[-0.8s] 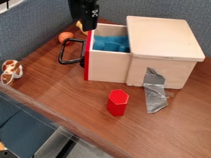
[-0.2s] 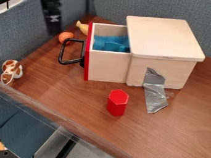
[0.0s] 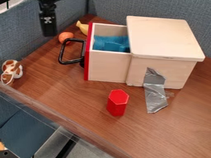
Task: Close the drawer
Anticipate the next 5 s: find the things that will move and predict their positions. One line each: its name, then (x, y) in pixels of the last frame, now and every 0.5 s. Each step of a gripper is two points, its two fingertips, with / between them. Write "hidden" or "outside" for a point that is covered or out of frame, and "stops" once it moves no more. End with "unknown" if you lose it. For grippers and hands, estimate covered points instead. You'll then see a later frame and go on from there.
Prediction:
wooden drawer with red front: (108, 53) (108, 53) (108, 53) (108, 53) (108, 53) (111, 53) (116, 53) (120, 53) (125, 54) (133, 54) (140, 55)
black robot gripper: (50, 35)/(49, 28) (46, 50)/(45, 43) (44, 61)/(44, 54) (45, 65)/(45, 59) (50, 69)/(51, 62) (57, 71)/(58, 64) (63, 74)/(64, 67) (68, 76)/(69, 69) (73, 76)/(73, 70) (80, 75)/(81, 69) (87, 75)/(88, 68)

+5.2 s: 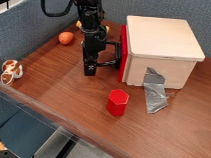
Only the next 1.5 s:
black robot gripper: (90, 75)/(90, 69) (93, 77)/(93, 70) (88, 70)/(89, 63) (76, 50)/(76, 44)

